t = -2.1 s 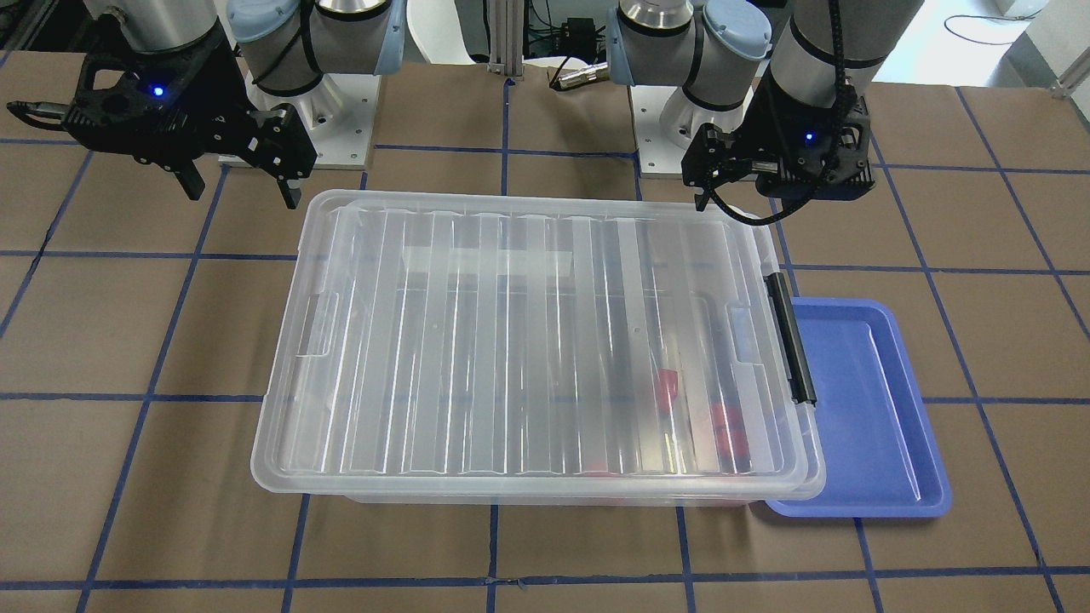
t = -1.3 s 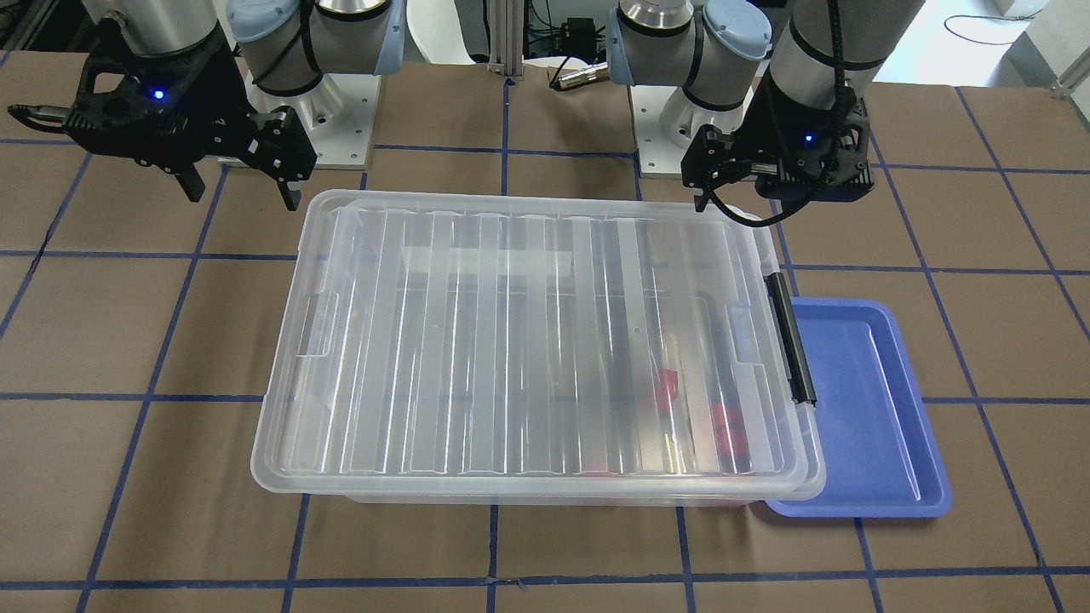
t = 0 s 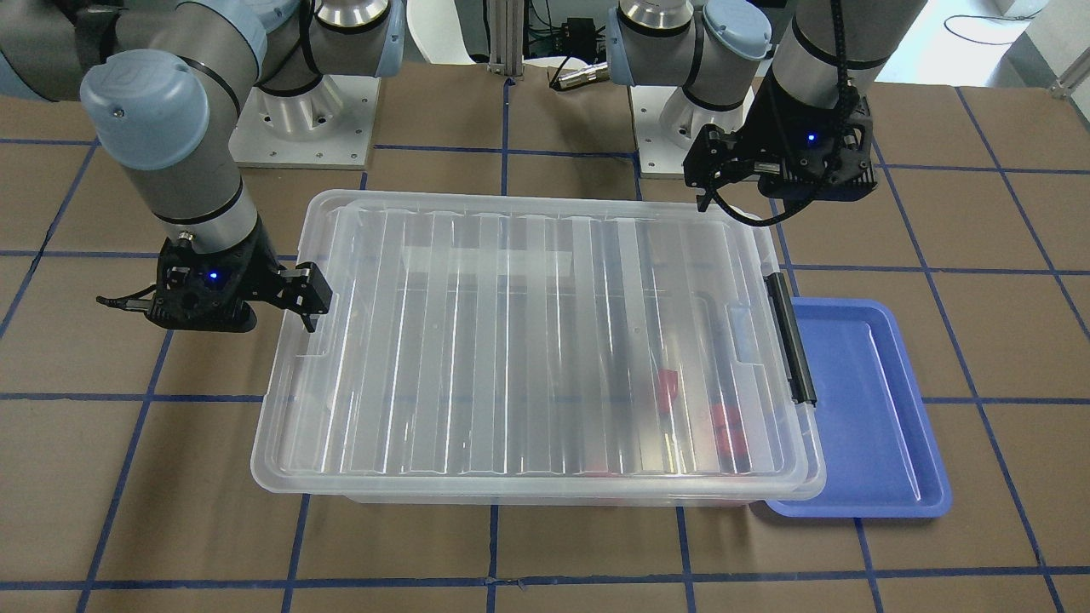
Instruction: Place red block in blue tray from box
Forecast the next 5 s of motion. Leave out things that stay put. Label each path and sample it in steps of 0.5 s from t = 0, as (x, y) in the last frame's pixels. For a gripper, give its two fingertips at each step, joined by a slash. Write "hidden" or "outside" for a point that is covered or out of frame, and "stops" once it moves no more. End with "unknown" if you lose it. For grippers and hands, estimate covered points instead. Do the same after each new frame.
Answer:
clear plastic box lid: (535, 344) (508, 344) (464, 342) (410, 339) (355, 337) (327, 335) stops
robot's left gripper: (781, 210)/(703, 208) (783, 210)/(704, 208) (784, 210)/(705, 208) (787, 211)/(707, 205) (789, 252)/(710, 246) (773, 308)/(700, 304) (741, 357)/(682, 353) (715, 374)/(664, 370) (699, 380)/(650, 375) (692, 389)/(646, 384) (686, 395)/(643, 391)
robot's right gripper: (311, 324)/(236, 321) (294, 327)/(218, 327) (230, 329)/(151, 333) (165, 327)/(84, 332) (113, 320)/(31, 325) (90, 314)/(8, 318) (83, 311)/outside (50, 263)/outside (19, 176)/outside (104, 177)/(4, 176) (244, 212)/(152, 207)

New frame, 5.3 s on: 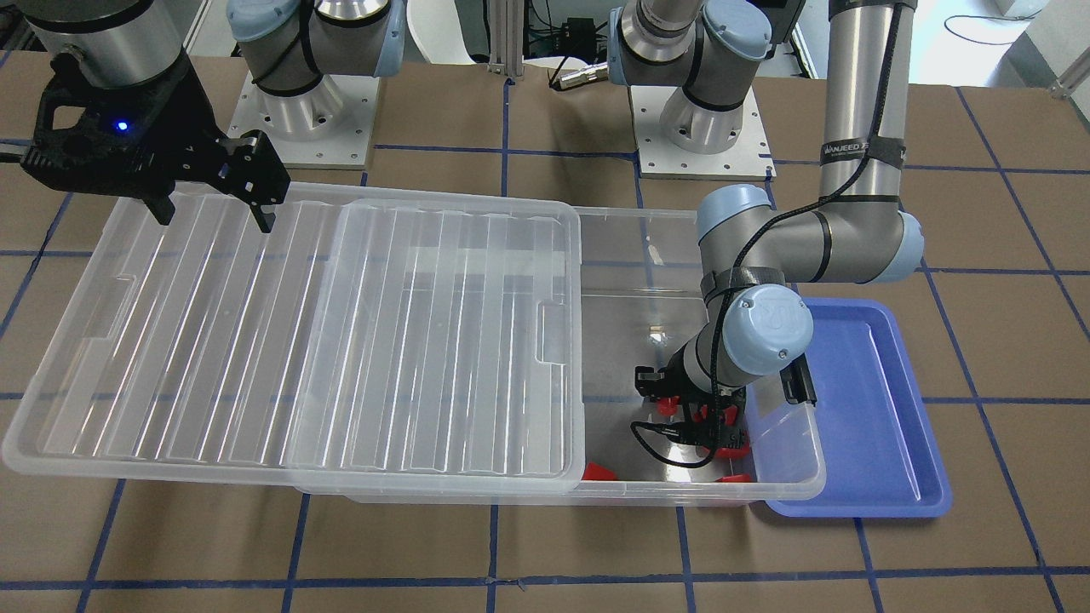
red block: (666, 397) (737, 379) (808, 362) (880, 345) (874, 368) (863, 394) (853, 408) (845, 407) (836, 406) stops
robot's left gripper: (677, 397)/(651, 395) (687, 402)/(664, 400) (732, 369)/(704, 367) (874, 344)/(845, 344) (930, 363)/(904, 361) (881, 399)/(858, 397) (848, 412)/(828, 409) (857, 412)/(816, 407) (898, 398)/(838, 391) (934, 333)/(864, 323) (877, 267)/(798, 259)
robot's right gripper: (265, 225)/(173, 217) (267, 229)/(174, 221) (265, 229)/(173, 221) (265, 229)/(172, 221) (266, 230)/(174, 221) (267, 229)/(175, 221) (258, 230)/(165, 222) (198, 229)/(102, 222) (51, 227)/outside (26, 258)/outside (66, 277)/outside

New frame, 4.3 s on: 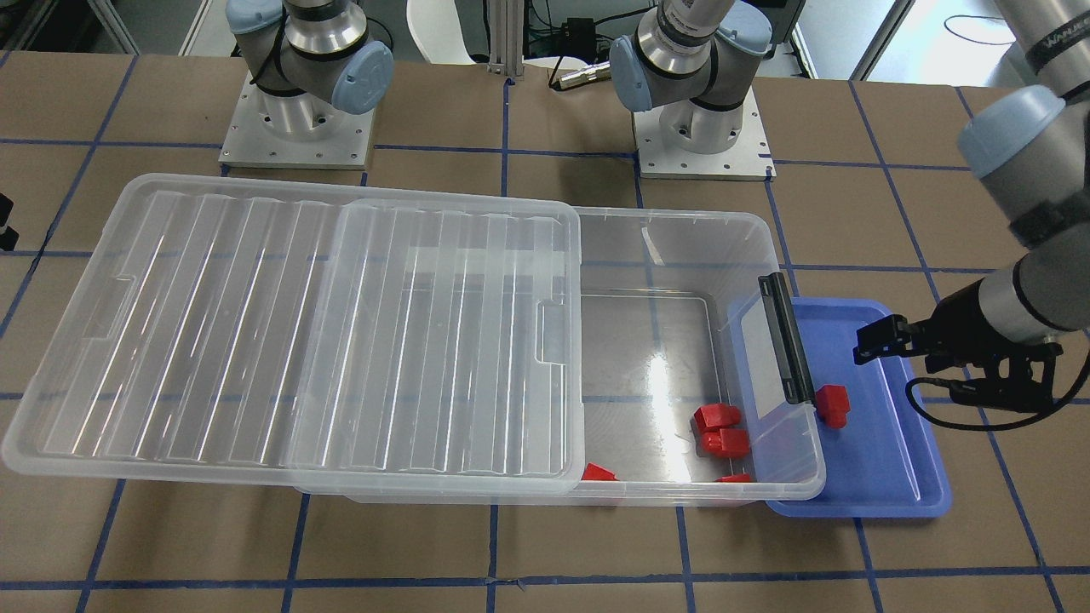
clear plastic box lid: (320, 334) (335, 336) (350, 337) (372, 340) (423, 342) (478, 343) (517, 344) (535, 344) stops
robot's left gripper: (922, 365)/(856, 357) (914, 288)/(837, 277) (831, 233)/(750, 225) (798, 210)/(717, 202) (787, 203)/(709, 198) stops
robot's right gripper: (12, 244)/outside (56, 273)/outside (82, 285)/(10, 284) (123, 298)/(50, 296) (173, 306)/(101, 301) (227, 313)/(155, 305) (272, 314)/(199, 307) (275, 316)/(200, 311) (246, 291)/(164, 285) (220, 210)/(129, 200) (263, 186)/(171, 176)

